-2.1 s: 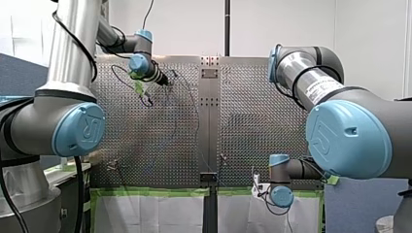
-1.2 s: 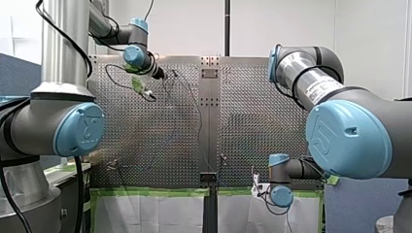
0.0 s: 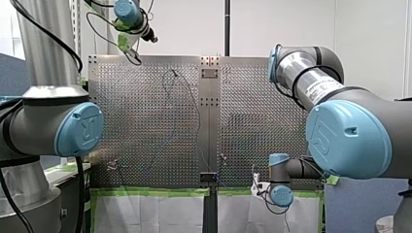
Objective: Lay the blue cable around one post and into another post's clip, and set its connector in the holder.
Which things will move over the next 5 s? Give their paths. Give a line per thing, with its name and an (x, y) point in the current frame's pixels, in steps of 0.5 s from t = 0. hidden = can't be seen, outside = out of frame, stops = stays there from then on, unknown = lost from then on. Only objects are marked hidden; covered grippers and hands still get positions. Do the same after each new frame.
robot's left gripper: (150, 36) (158, 47) (161, 49) (163, 49) (163, 49) (164, 49) (164, 50) (164, 50) (161, 52) (157, 55) (157, 55)

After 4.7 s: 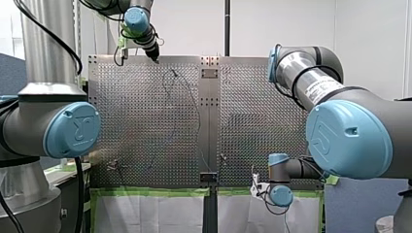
blue cable: (198, 129) (198, 129) (198, 129) (198, 129) (198, 129) (197, 129) (197, 129) (196, 128) (194, 127) (192, 126) (190, 125)
robot's left gripper: (156, 55) (160, 55) (161, 55) (160, 55) (168, 59) (181, 69) (192, 86) (197, 116) (191, 142) (182, 163) (188, 156)
robot's right gripper: (274, 191) (274, 191) (274, 191) (274, 191) (274, 191) (272, 191) (270, 191) (270, 183) (268, 170) (264, 154) (255, 148)

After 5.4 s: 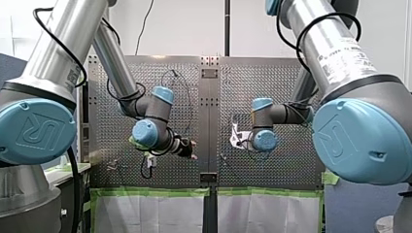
robot's left gripper: (192, 151) (201, 148) (207, 144) (212, 153) (209, 150) (207, 149) (207, 148) (205, 156) (208, 154) (211, 165) (210, 164)
robot's right gripper: (251, 141) (246, 136) (244, 132) (243, 130) (242, 129) (242, 130) (243, 131) (251, 137) (264, 150) (269, 156) (272, 157)

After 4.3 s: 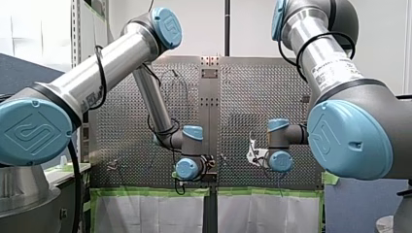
robot's right gripper: (268, 156) (271, 155) (273, 162) (279, 160) (280, 161) (280, 162) (277, 158) (275, 156) (274, 160) (274, 165) (275, 162)

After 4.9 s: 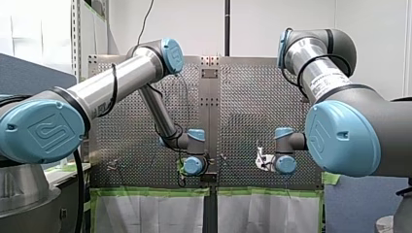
robot's left gripper: (208, 159) (208, 163) (211, 162) (208, 162) (214, 157) (215, 159) (220, 152) stops

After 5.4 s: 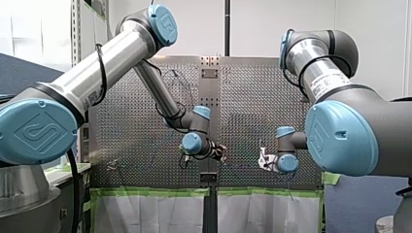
robot's left gripper: (222, 154) (218, 150) (208, 143) (193, 135) (184, 124) (179, 104) (172, 81) (165, 83) (167, 82) (164, 84) (161, 85)

